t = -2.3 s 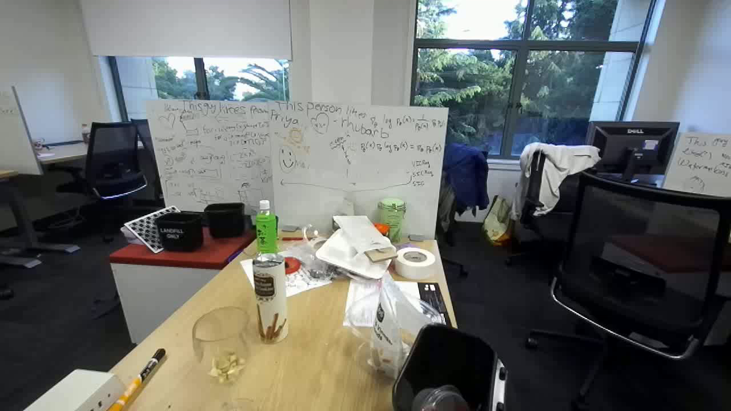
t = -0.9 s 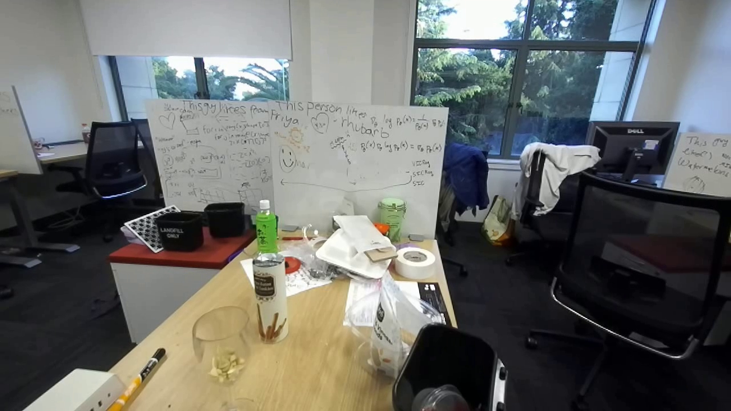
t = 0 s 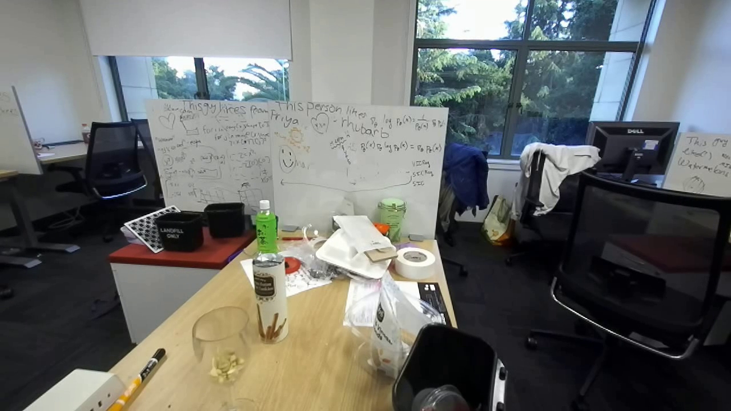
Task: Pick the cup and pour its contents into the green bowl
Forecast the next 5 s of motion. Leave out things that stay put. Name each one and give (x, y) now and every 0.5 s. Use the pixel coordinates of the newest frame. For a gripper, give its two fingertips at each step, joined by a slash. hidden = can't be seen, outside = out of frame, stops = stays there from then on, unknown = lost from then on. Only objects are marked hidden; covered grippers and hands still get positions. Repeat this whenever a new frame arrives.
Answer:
gripper: outside outside (3, 336)/outside (28, 329)/outside (33, 331)/outside (79, 342)/(20, 349) (131, 339)/(67, 361) (132, 339)/(68, 361) (143, 335)/(77, 365) (183, 333)/(122, 375) (190, 326)/(137, 369)

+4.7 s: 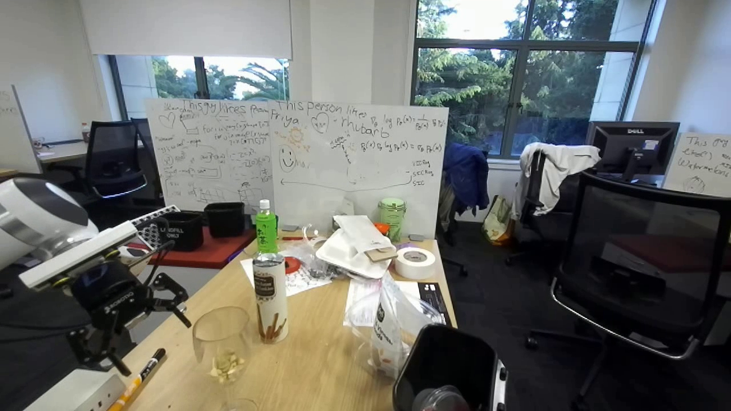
gripper: (187, 326)/(132, 370) (189, 326)/(136, 369) (189, 326)/(136, 369) (205, 319)/(159, 362) (215, 336)/(168, 376) (223, 335)/(180, 372) (229, 332)/(186, 367) (233, 332)/(189, 364) (242, 340)/(198, 373) stops

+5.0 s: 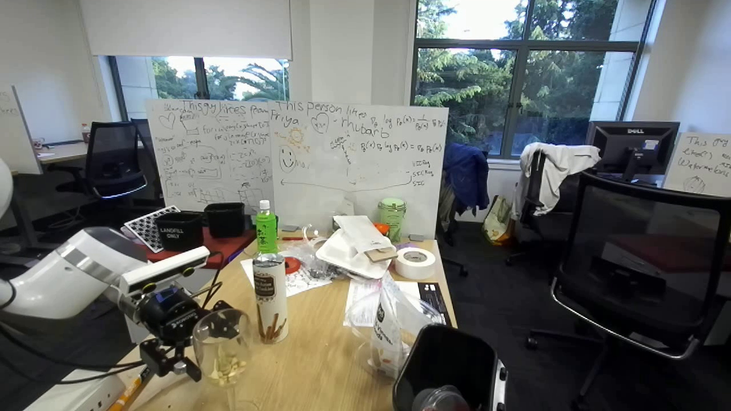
clear wine glass: (225, 363) (217, 367) (214, 370) (214, 370) (217, 371) (219, 371) (220, 370) (219, 371) (218, 371) (214, 365) (209, 358)
pale snack pieces: (227, 369) (222, 376) (220, 380) (221, 380) (223, 382) (224, 382) (225, 381) (225, 381) (225, 381) (219, 374) (211, 366)
gripper: (243, 344)/(203, 373) (241, 351)/(193, 378) (240, 354)/(189, 380) (241, 355)/(189, 378) (245, 356)/(186, 382) (251, 359)/(192, 388) (252, 347)/(197, 381) (253, 354)/(196, 389) (250, 357)/(198, 390) (249, 351)/(197, 383) (244, 342)/(190, 369)

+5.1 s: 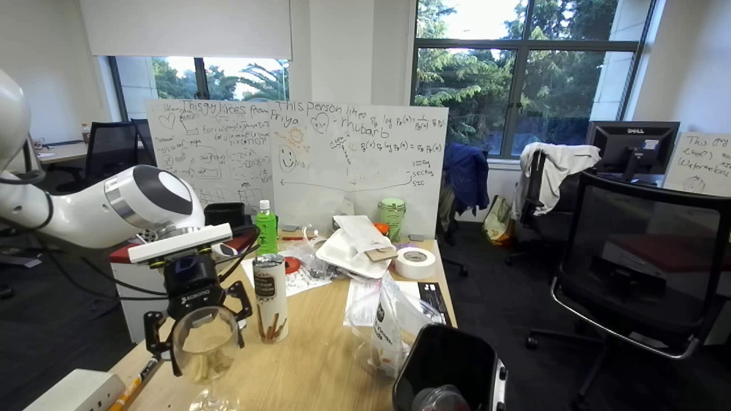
clear wine glass: (208, 357) (188, 373) (178, 385) (178, 385) (205, 387) (224, 398) (205, 405) (178, 408) (180, 407) (188, 402) (177, 387)
pale snack pieces: (210, 365) (187, 378) (187, 387) (187, 388) (210, 389) (222, 397) (204, 404) (179, 408) (182, 408) (196, 410) hidden
gripper: (241, 346)/(186, 372) (222, 375)/(161, 388) (216, 384)/(155, 393) (216, 384)/(155, 393) (236, 384)/(175, 394) (262, 401)/(199, 410) outside outside outside outside outside/(151, 410)

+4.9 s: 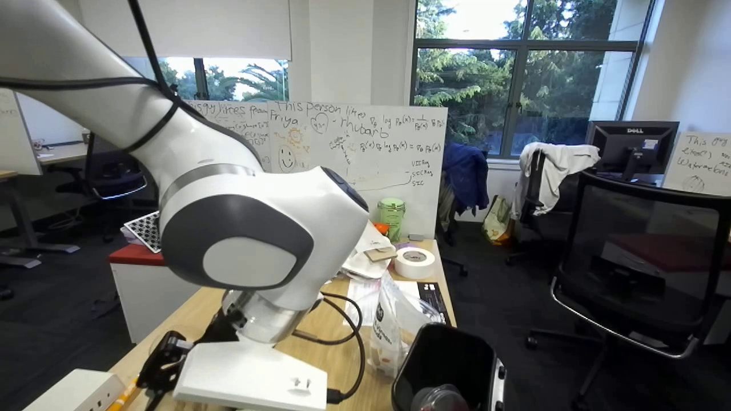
clear wine glass: (180, 392) (167, 376) (172, 372) (190, 368) (200, 366) (207, 365) (211, 369) (214, 385) (207, 394) (206, 380) (207, 354)
gripper: outside outside outside outside/(153, 408) outside/(162, 409) outside/(169, 407) outside/(182, 405) (250, 396)/(187, 391) (235, 407)/outside (264, 364)/(203, 391) (254, 337)/(197, 386)

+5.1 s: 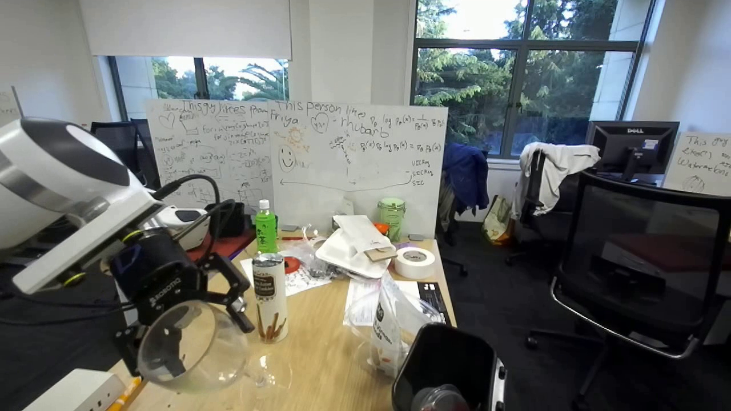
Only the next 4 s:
clear wine glass: (207, 351) (188, 368) (175, 388) (163, 402) (159, 397) (157, 396) (158, 397) (138, 405) hidden
gripper: (249, 332)/(193, 384) (219, 347)/(159, 397) (221, 378)/outside (211, 387)/outside (207, 379)/outside (207, 378)/outside (207, 380)/outside outside outside

